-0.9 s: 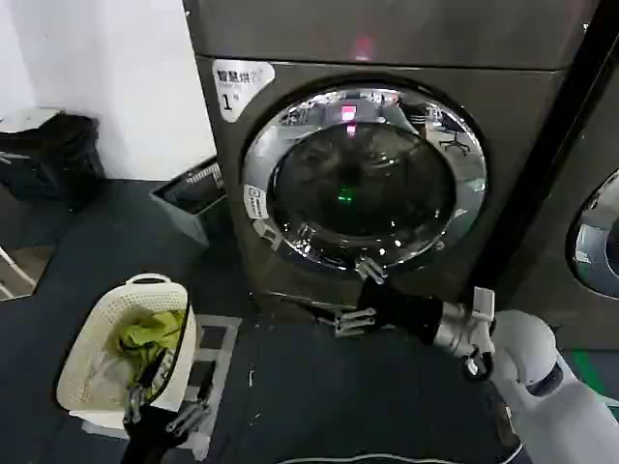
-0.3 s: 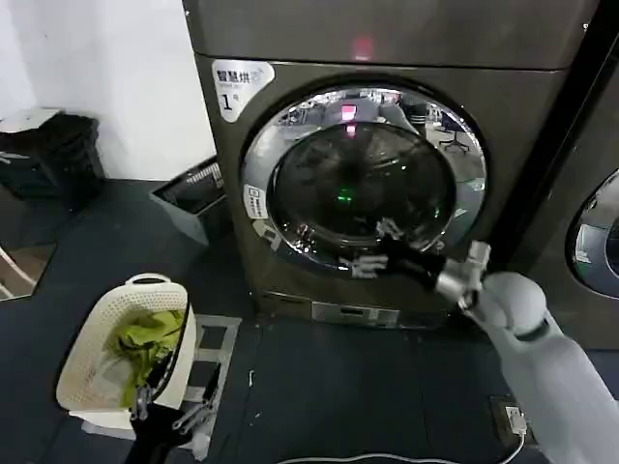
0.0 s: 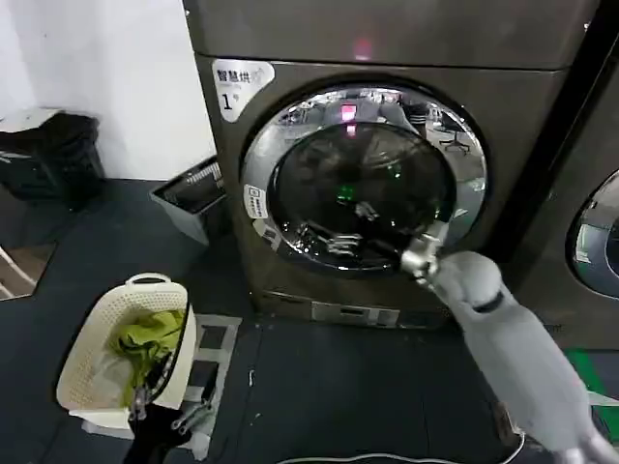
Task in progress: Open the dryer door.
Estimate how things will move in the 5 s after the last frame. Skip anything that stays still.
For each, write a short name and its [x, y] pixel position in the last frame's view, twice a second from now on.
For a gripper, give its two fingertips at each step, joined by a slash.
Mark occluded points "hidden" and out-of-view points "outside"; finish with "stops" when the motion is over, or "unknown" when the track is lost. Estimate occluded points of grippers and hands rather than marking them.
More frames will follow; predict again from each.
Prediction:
round glass dryer door: [364, 180] [364, 180] [364, 180] [362, 185] [361, 199] [363, 225] [383, 249] [416, 267] [449, 284] [498, 296] [551, 293]
left gripper: [168, 353]/[218, 364] [174, 358]/[223, 368] [174, 358]/[223, 368] [163, 349]/[210, 358] [151, 328]/[193, 336] [156, 288]/[188, 300] [197, 257]/[220, 275] [271, 263]/[292, 290] [344, 270]/[364, 304] [413, 276]/[433, 316] [474, 268]/[497, 309]
right gripper: [303, 227]/[338, 197] [265, 222]/[294, 196] [248, 221]/[273, 197] [248, 241]/[272, 209] [256, 273]/[272, 236] [284, 329]/[284, 281] [323, 372]/[311, 311] outside outside outside outside

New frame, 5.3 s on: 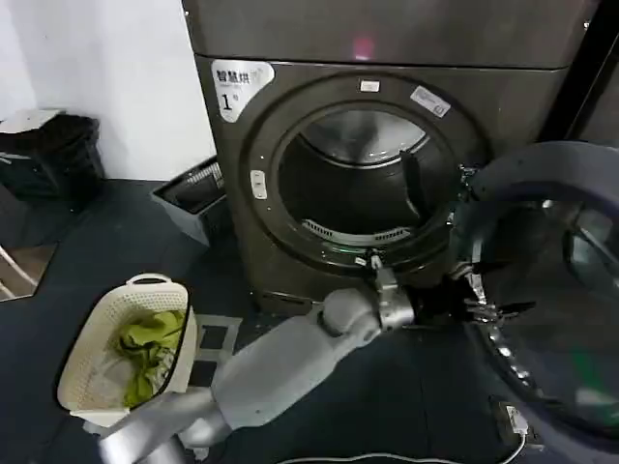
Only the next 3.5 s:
round glass dryer door: [583, 291] [592, 270] [590, 265] stops
left gripper: [511, 263]/[536, 304] [513, 243]/[545, 280] [452, 222]/[479, 255] [336, 252]/[354, 288] [206, 294]/[215, 334] [119, 320]/[120, 362] [91, 333]/[86, 376] [80, 336]/[74, 379]

